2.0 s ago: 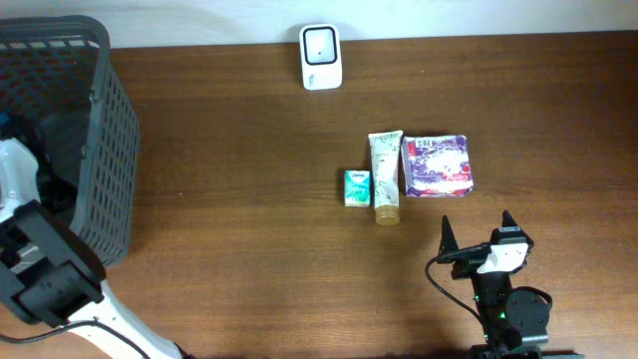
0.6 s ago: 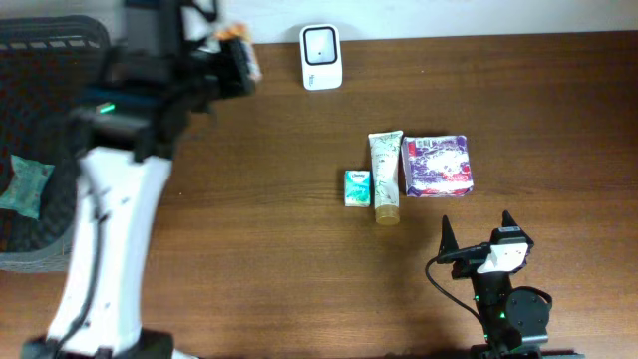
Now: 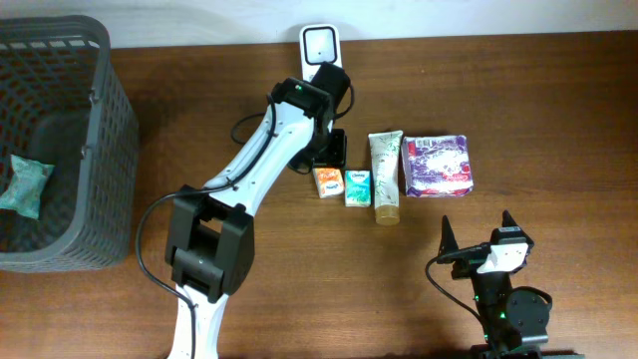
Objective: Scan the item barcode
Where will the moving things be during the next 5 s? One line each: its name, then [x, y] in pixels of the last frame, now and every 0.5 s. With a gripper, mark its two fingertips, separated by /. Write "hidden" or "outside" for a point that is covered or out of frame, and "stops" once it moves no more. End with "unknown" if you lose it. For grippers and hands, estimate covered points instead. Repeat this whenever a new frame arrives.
mint green soft pouch: [26, 186] [26, 186] [26, 186] hidden hidden hidden [263, 114] [295, 173] [303, 193] [288, 175] [286, 166]
robot's left gripper: [310, 166]/[338, 165] [77, 38]/[135, 10] outside/[44, 104] outside/[38, 176] [27, 194]/[46, 191] outside [273, 125]/[273, 125] [269, 164]/[302, 160] [286, 190]/[317, 191] [279, 172]/[279, 172] [262, 166]/[291, 168]

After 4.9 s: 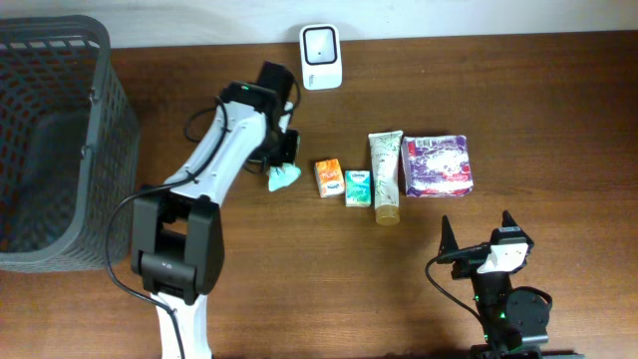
robot's left gripper: [272, 161]/[277, 161] [238, 108]/[279, 106] [144, 89]/[202, 71] stops
robot's right gripper: [448, 218]/[500, 214] [448, 218]/[500, 214] [448, 218]/[500, 214] [448, 218]/[500, 214] [405, 244]/[445, 217] [427, 245]/[476, 203] [433, 176]/[486, 155] [419, 149]/[465, 141] [411, 159]/[443, 158] [402, 166]/[428, 164] [403, 168]/[423, 165]

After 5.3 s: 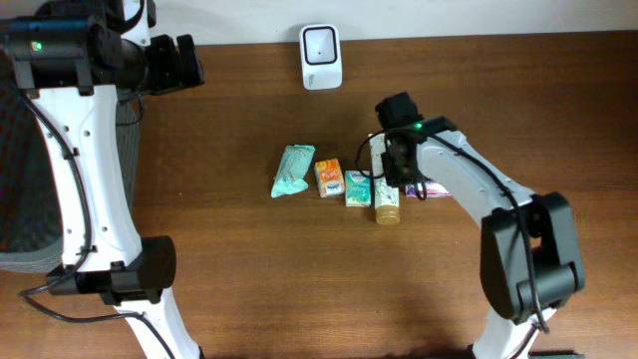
small orange tissue pack: [330, 177] [330, 177] [330, 177] [330, 177] [330, 177] [330, 177] [327, 179] [317, 182] [307, 186] [299, 193] [299, 193]
mint green soft pouch: [293, 171] [293, 171] [293, 171] [293, 171] [293, 171] [293, 171] [292, 170] [289, 170] [286, 170] [280, 171] [280, 171]
small teal tissue pack: [357, 188] [357, 188] [357, 188] [357, 188] [357, 188] [357, 188] [354, 190] [345, 195] [336, 200] [327, 207] [327, 207]
white tube with gold cap: [386, 177] [386, 177] [386, 177] [386, 177] [386, 177] [386, 177] [381, 177] [365, 177] [350, 177] [337, 181] [337, 181]
purple and red square package: [437, 166] [442, 169] [446, 171] [449, 166] [451, 165] [451, 165] [470, 171] [428, 163] [389, 156] [365, 154] [372, 158]
robot's right gripper: [401, 176]/[420, 172] [448, 175]/[448, 175] [427, 157]/[456, 154] [400, 151]/[427, 147] [432, 176]/[432, 176] [449, 145]/[449, 145] [501, 146]/[540, 167] [482, 161]/[517, 179] [350, 177]/[386, 170] [402, 148]/[439, 158] [379, 165]/[386, 169]

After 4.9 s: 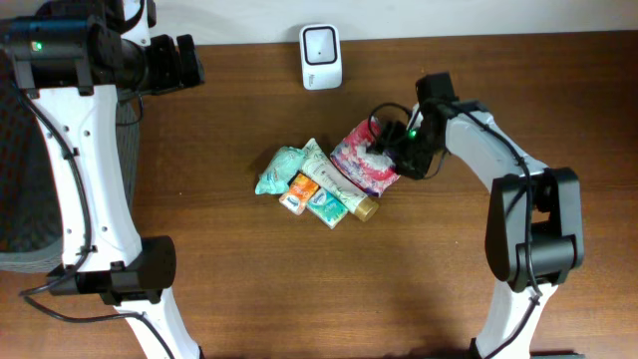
purple and red square package: [367, 157] [393, 163] [393, 163] [426, 157] [446, 171] [446, 171] [409, 146] [446, 159] [457, 164] [454, 163] [410, 145]
robot's right gripper: [369, 154]/[393, 171] [444, 148]/[445, 149] [396, 167]/[433, 181] [436, 167]/[436, 167] [410, 158]/[447, 155] [411, 174]/[441, 171] [401, 144]/[401, 144] [478, 152]/[490, 170] [482, 161]/[506, 177] [464, 169]/[466, 170] [423, 139]/[423, 139]

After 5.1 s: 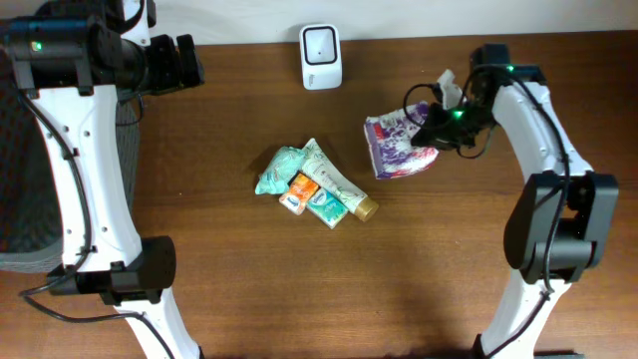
purple and red square package: [401, 142] [430, 146] [460, 149] [469, 156] [426, 166] [413, 137] [373, 80] [325, 43] [518, 36] [577, 105] [580, 105]
robot's right gripper: [417, 143]/[417, 143] [384, 88]/[385, 88] [434, 110]/[434, 110] [458, 159]/[489, 154] [432, 130]/[466, 131] [433, 170]/[436, 171] [358, 40]/[358, 41] [326, 41]/[326, 41] [534, 51]/[535, 51] [583, 101]/[593, 136] [448, 99]/[481, 110]

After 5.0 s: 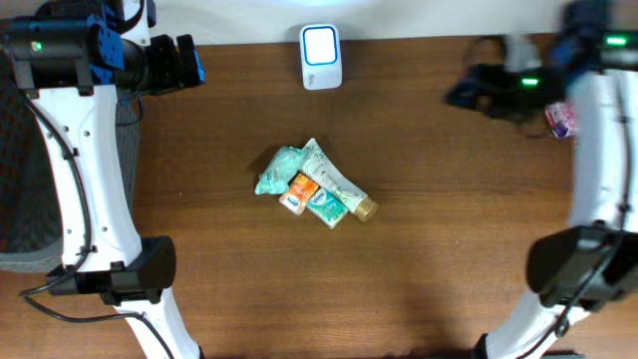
small orange tissue pack: [299, 193] [299, 193] [299, 193] [288, 202] stops
mint green soft pouch: [280, 171] [280, 171] [280, 171] [267, 178] stops
small teal tissue pack: [327, 207] [327, 207] [327, 207] [314, 221] stops
white tube with gold cap: [337, 181] [337, 181] [337, 181] [348, 173] [435, 160] [429, 163] [418, 168] [414, 170] [409, 179] stops
robot's right gripper: [448, 99]/[481, 110] [333, 162]/[366, 157] [330, 186]/[353, 187] [353, 180]/[354, 179] [421, 174]/[431, 170] [450, 130]/[451, 130] [403, 168]/[405, 168] [427, 155]/[427, 155] [410, 166]/[410, 166] [412, 193]/[413, 193] [412, 180]/[412, 180]

